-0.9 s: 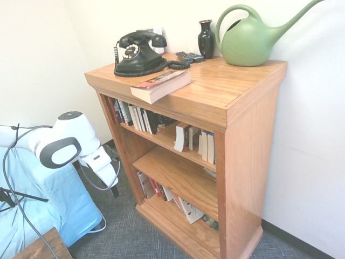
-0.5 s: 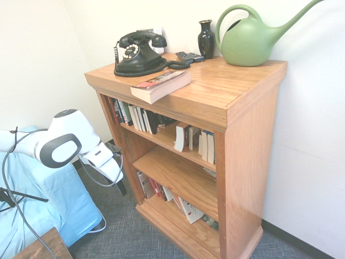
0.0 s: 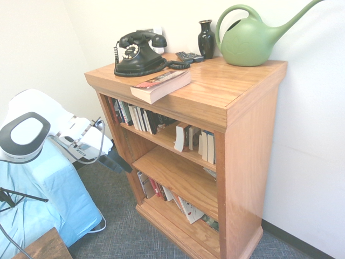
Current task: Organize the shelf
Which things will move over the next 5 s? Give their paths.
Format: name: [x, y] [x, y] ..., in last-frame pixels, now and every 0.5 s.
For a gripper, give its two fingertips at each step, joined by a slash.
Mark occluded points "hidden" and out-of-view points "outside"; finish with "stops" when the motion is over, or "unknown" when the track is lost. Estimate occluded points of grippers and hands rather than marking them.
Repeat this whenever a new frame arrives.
thick red and black paperback book: [161, 86] [161, 86] [161, 86] [161, 86] [161, 86] [161, 86] [161, 85] [150, 90] [135, 96] [122, 108] [122, 131]
gripper: [129, 168]/[120, 169] [126, 105]/[124, 123] [132, 81]/[135, 104] [135, 84]/[137, 106] [144, 79]/[145, 101] [148, 78]/[149, 97] [150, 82]/[151, 92] [150, 85]/[150, 89] [132, 82]/[132, 85] [110, 105]/[109, 107] [109, 127]/[108, 128]

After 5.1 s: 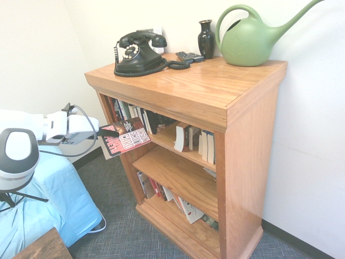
thick red and black paperback book: [123, 138] [135, 143] [139, 140] [144, 135] [147, 136] [148, 133] [153, 131] [158, 129] stops
gripper: [115, 135]/[114, 135] [128, 140]/[126, 141] [138, 139]/[136, 139] [139, 130]/[137, 131] [141, 133]/[139, 133] [142, 130]/[139, 130] [149, 127]/[147, 126] [153, 126]/[151, 126] [153, 128]/[151, 128] [154, 128]/[152, 128] [157, 130]/[150, 129]

